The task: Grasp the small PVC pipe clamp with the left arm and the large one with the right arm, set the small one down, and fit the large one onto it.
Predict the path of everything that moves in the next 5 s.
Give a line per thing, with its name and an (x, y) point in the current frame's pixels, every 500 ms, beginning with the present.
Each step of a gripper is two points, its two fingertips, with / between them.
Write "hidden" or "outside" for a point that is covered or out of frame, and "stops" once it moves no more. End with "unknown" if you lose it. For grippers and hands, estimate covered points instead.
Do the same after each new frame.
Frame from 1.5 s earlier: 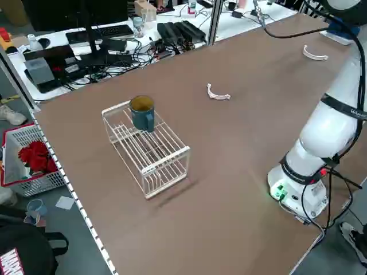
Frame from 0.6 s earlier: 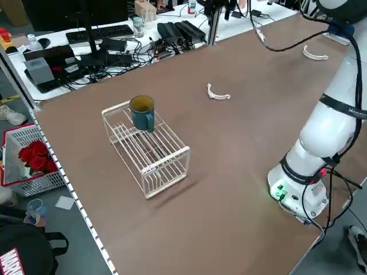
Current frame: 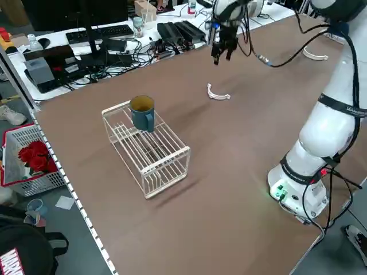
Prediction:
small white pipe clamp: (218, 93) (218, 93) (218, 93) (218, 94) (218, 95) (222, 83) (234, 66) (265, 62) (277, 64) (275, 69) (274, 73)
left gripper: (216, 64)/(228, 60) (212, 76)/(223, 73) (208, 88)/(218, 85) (206, 96)/(214, 93) (209, 98)/(214, 95) (214, 86)/(217, 83) (225, 68)/(229, 66) (257, 65)/(261, 63) (269, 67)/(273, 64) (268, 71)/(272, 68) (262, 69)/(267, 66)
right gripper: outside outside outside (305, 57)/(313, 53) (307, 56)/(311, 54) (308, 56)/(311, 54) (309, 55)/(313, 52) (313, 48)/(316, 45) (314, 44)/(317, 42) (313, 44)/(316, 42) (308, 44)/(312, 42)

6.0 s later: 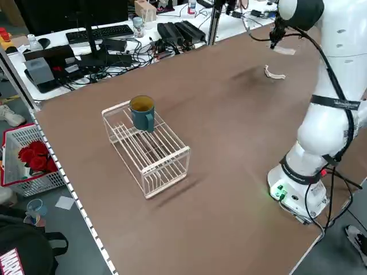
large white pipe clamp: (282, 48) (279, 56) (277, 64) (274, 72) stops
right gripper: (272, 49)/(275, 46) (270, 57)/(273, 54) (268, 65)/(271, 63) (265, 74)/(269, 71) (266, 75)/(269, 72) (266, 76)/(269, 73) (265, 76)/(269, 73) (269, 64)/(274, 61) (274, 43)/(281, 41) (279, 26)/(287, 25) outside

